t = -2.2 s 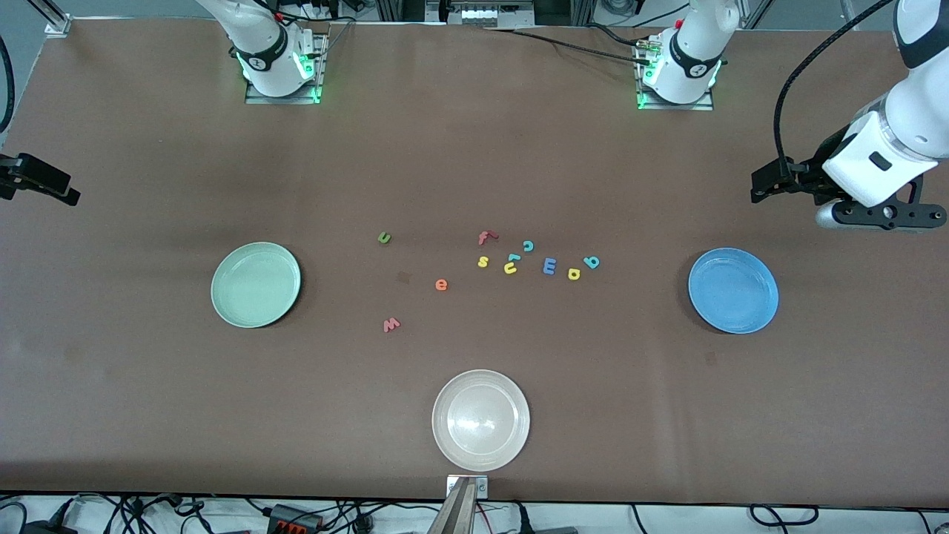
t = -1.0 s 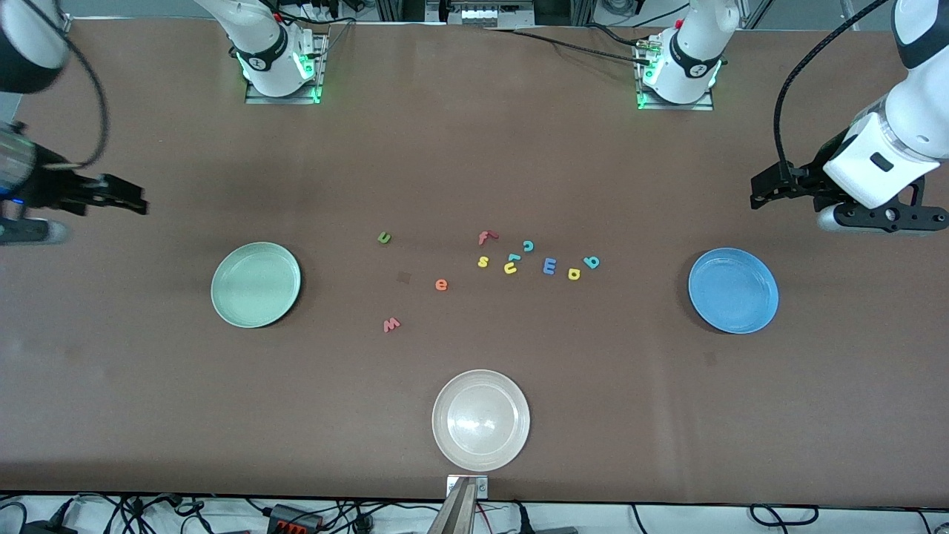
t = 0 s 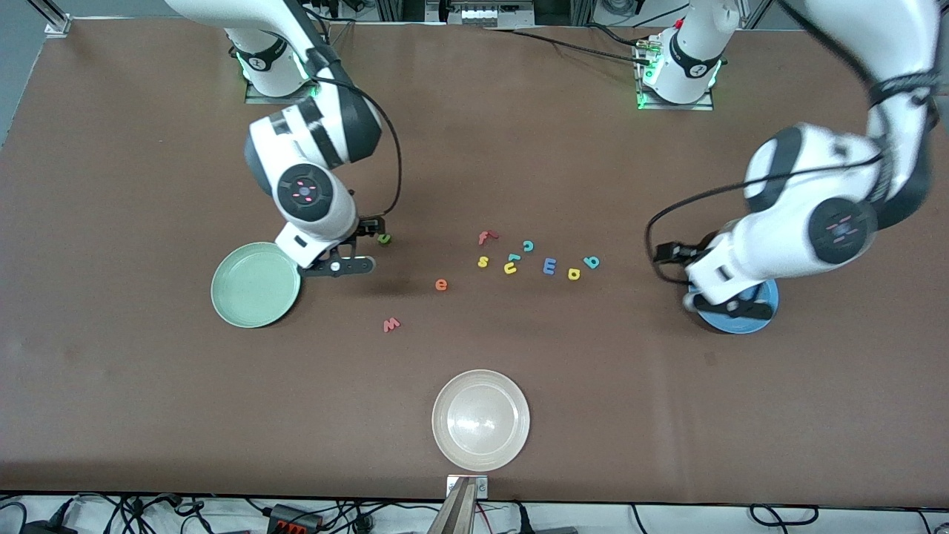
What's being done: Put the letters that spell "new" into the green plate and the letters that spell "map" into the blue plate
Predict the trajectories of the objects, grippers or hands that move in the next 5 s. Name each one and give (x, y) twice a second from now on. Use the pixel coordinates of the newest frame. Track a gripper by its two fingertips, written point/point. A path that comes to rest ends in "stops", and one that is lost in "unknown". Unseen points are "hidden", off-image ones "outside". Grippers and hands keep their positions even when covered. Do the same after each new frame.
yellow letter a: (574, 273) hidden hidden hidden hidden hidden hidden hidden hidden hidden (718, 294)
robot's left gripper: (664, 258)/(711, 264) (571, 277)/(611, 277) (568, 275)/(598, 275) (566, 277)/(593, 278) (571, 277)/(583, 277) (579, 273)/(591, 273) (658, 279)/(670, 279) (692, 284)/(704, 285) (707, 286)/(735, 289) (638, 270)/(679, 266) (590, 266)/(624, 251)
robot's right gripper: (320, 237)/(365, 233) (338, 231)/(378, 241) (356, 231)/(384, 242) (363, 232)/(386, 244) (368, 237)/(389, 247) (372, 239)/(387, 246) (377, 240)/(386, 244) (332, 243)/(343, 246) (237, 264)/(247, 266) (244, 281)/(255, 282) (240, 296)/(268, 298)

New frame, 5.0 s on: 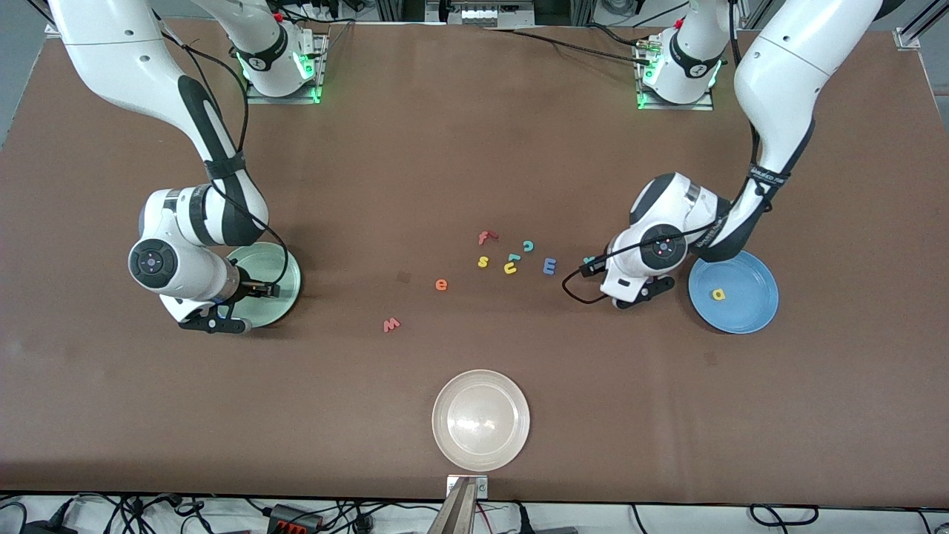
teal letter p: (590, 261) hidden hidden hidden hidden hidden (731, 276) (731, 276) (731, 276) (731, 276) hidden
robot's left gripper: (591, 267)/(625, 251) (582, 264)/(611, 251) (592, 266)/(605, 259) (646, 270)/(657, 267) (722, 277)/(734, 278) (706, 275)/(732, 277) (621, 261)/(662, 263) (559, 260)/(597, 268) (546, 261)/(583, 268) (540, 261)/(570, 268) (550, 272)/(562, 275)
robot's right gripper: (241, 296)/(267, 298) (306, 291)/(349, 285) (382, 272)/(419, 269) (415, 281)/(444, 282) (426, 280)/(452, 281) (428, 282)/(452, 283) (428, 284)/(451, 285) (428, 286)/(450, 287) (434, 288)/(446, 288) (393, 289)/(405, 290) (279, 276)/(293, 276)

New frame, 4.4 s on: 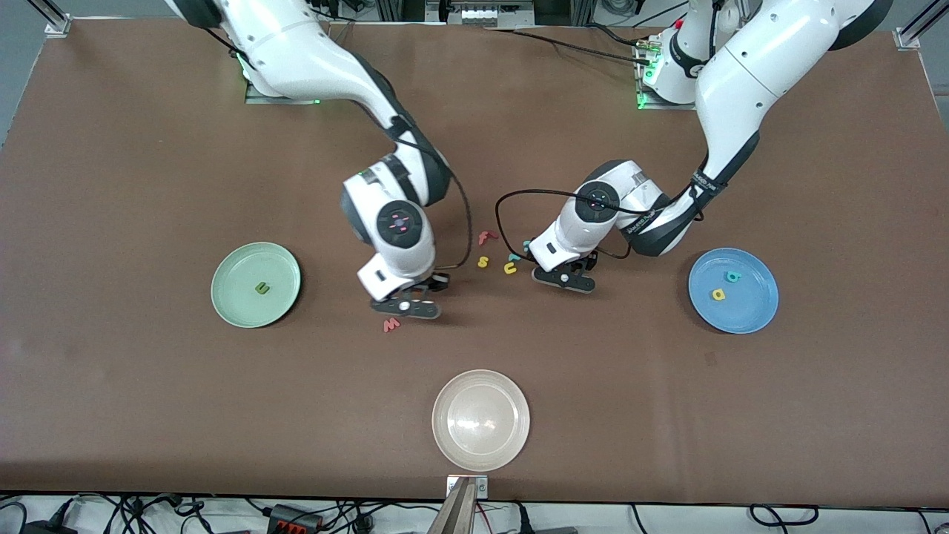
robot's left gripper: (538, 260)/(572, 268) (548, 270)/(561, 273) (595, 288)/(609, 290) (689, 290)/(703, 295) (695, 276)/(722, 287) (701, 264)/(745, 281) (737, 250)/(789, 266) (762, 231)/(818, 242) (769, 229)/(826, 231) (789, 206)/(846, 206) (788, 201)/(845, 203)
robot's right gripper: (409, 290)/(422, 291) (288, 279)/(302, 279) (267, 275)/(280, 275) (261, 292)/(275, 293) (275, 301)/(315, 295) (347, 294)/(387, 288) (354, 308)/(394, 294) (366, 314)/(396, 284) (382, 326)/(388, 287) (389, 336)/(381, 298) (391, 340)/(381, 303)

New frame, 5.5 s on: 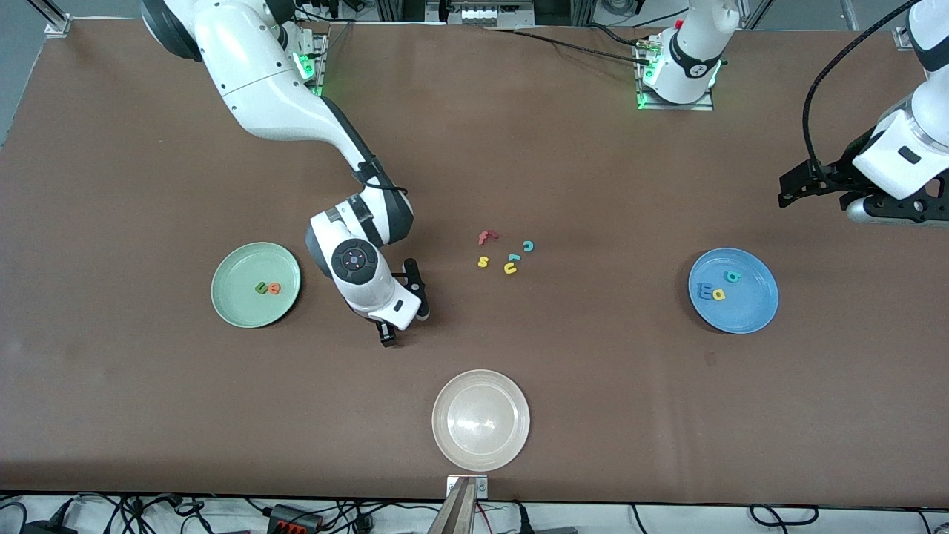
robot's right gripper: (389, 339)/(380, 308) (389, 337)/(382, 314) (389, 331)/(386, 321) (386, 333)/(384, 322) (342, 327)/(346, 316) (274, 302)/(283, 294) (245, 273)/(254, 265) (258, 271)/(267, 264) (251, 280)/(273, 264) (221, 274)/(262, 257) (190, 264)/(238, 259)

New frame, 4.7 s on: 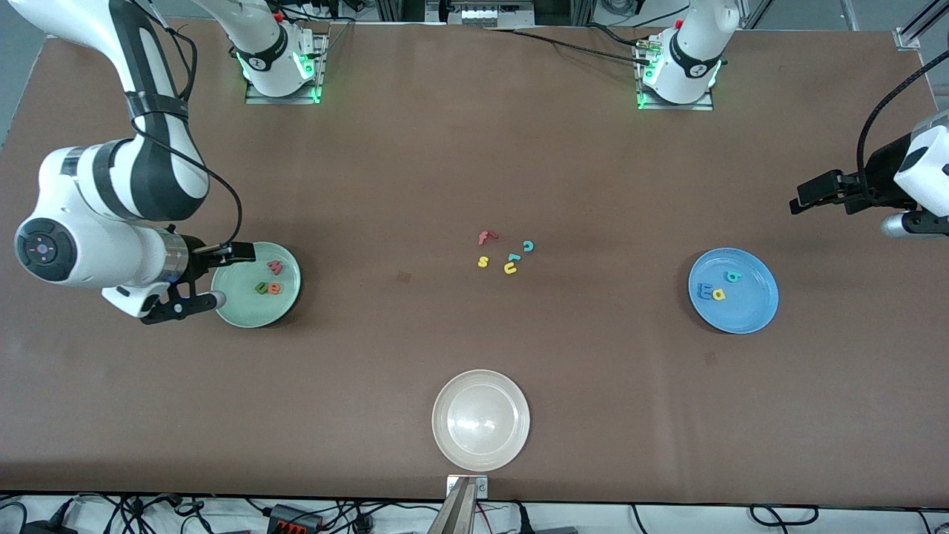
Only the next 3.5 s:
robot's right gripper: (206, 271)/(250, 259) (174, 261)/(225, 260) (74, 246)/(133, 254) outside/(43, 217) outside/(52, 211) (4, 188)/(69, 193) (6, 188)/(71, 193) (13, 190)/(76, 195)

